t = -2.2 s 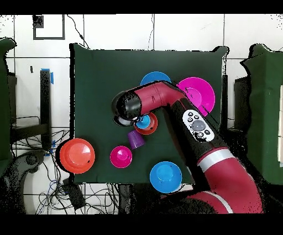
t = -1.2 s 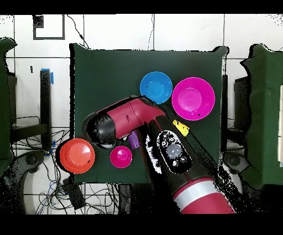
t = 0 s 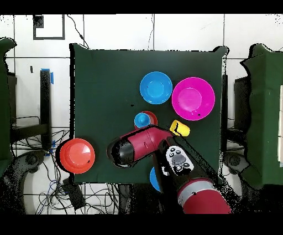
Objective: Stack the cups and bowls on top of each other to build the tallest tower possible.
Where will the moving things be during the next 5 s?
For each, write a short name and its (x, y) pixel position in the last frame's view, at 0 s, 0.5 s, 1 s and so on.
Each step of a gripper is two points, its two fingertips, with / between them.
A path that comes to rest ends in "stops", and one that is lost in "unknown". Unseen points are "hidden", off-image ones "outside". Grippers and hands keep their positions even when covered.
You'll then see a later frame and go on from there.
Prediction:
gripper: (128, 150)/(136, 153) (123, 159)/(131, 161) (128, 170)/(136, 173) (133, 174)/(141, 178) (123, 169)/(130, 173) (122, 172)/(129, 176) (130, 183)/(137, 187) (132, 186)/(139, 190) (132, 184)/(139, 189) (133, 180)/(139, 185) (128, 176)/(135, 180)

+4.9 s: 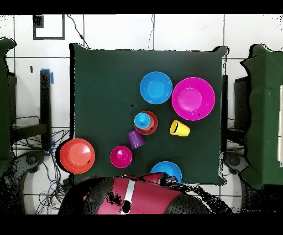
gripper: (130, 177)/(137, 181) (127, 176)/(133, 180) (125, 176)/(132, 180) (122, 176)/(128, 179) (121, 176)/(128, 180) (121, 176)/(128, 180) (121, 168)/(128, 173) (120, 163)/(126, 168) (117, 164)/(123, 169) (113, 166)/(120, 171) (117, 168)/(124, 174)

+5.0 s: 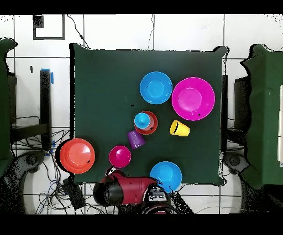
small pink bowl: (120, 157) (120, 157) (120, 157) (120, 157) (121, 158) (126, 162) (126, 162) (126, 162) (124, 160) (121, 157) (119, 154)
gripper: (117, 168)/(123, 174) (126, 166)/(132, 171) (129, 161)/(135, 167) (126, 159)/(132, 164) (124, 159)/(130, 164) (127, 159)/(133, 164) (128, 161)/(133, 163) (129, 160)/(133, 164) (128, 160)/(132, 165) (125, 159)/(127, 162) (125, 158)/(126, 160)

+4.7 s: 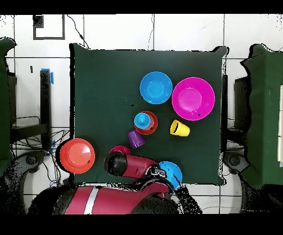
small pink bowl: (120, 156) (119, 153) (120, 150) (122, 147) (122, 146) (117, 143) (104, 147) (100, 148) (109, 136) (124, 130) (132, 142)
gripper: (125, 158)/(127, 161) (125, 158)/(126, 159) (124, 152)/(128, 157) (125, 146)/(130, 152) (125, 146)/(129, 151) (123, 147)/(125, 149) (112, 151)/(112, 151) (107, 154)/(107, 154) (113, 146)/(113, 146) (131, 126)/(131, 126) (140, 140)/(140, 140)

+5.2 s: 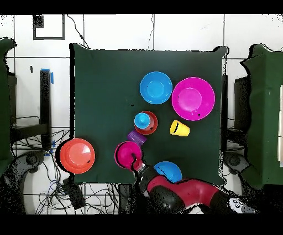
small pink bowl: (129, 155) (116, 165) (127, 168) (142, 168) (148, 161) (146, 157) (142, 152) (142, 148) (143, 145) (146, 144) (145, 142)
gripper: (133, 155)/(133, 155) (122, 163)/(122, 163) (136, 167)/(136, 167) (152, 167)/(152, 167) (156, 159)/(156, 159) (155, 154)/(155, 154) (152, 149)/(152, 149) (151, 145)/(151, 145) (152, 143)/(152, 143) (151, 144)/(151, 144) (153, 141)/(153, 141)

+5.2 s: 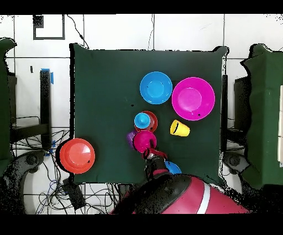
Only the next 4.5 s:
small pink bowl: (145, 141) (141, 138) (139, 135) (141, 132) (143, 135) (134, 151) (121, 167) (125, 164) (135, 152) (139, 140)
purple ribbed cup: (135, 140) (126, 142) (129, 142) (136, 141) (138, 141) (137, 141) (137, 141) (137, 141) (137, 141) hidden
light blue cup: (143, 121) (143, 120) (144, 118) (147, 117) (147, 119) (145, 121) stops
gripper: (153, 140)/(153, 140) (149, 137)/(149, 137) (147, 133)/(147, 133) (149, 132)/(149, 132) (151, 134)/(151, 134) (143, 151)/(143, 151) (128, 169)/(128, 169) (134, 165)/(134, 165) (144, 153)/(144, 153) (148, 140)/(148, 140)

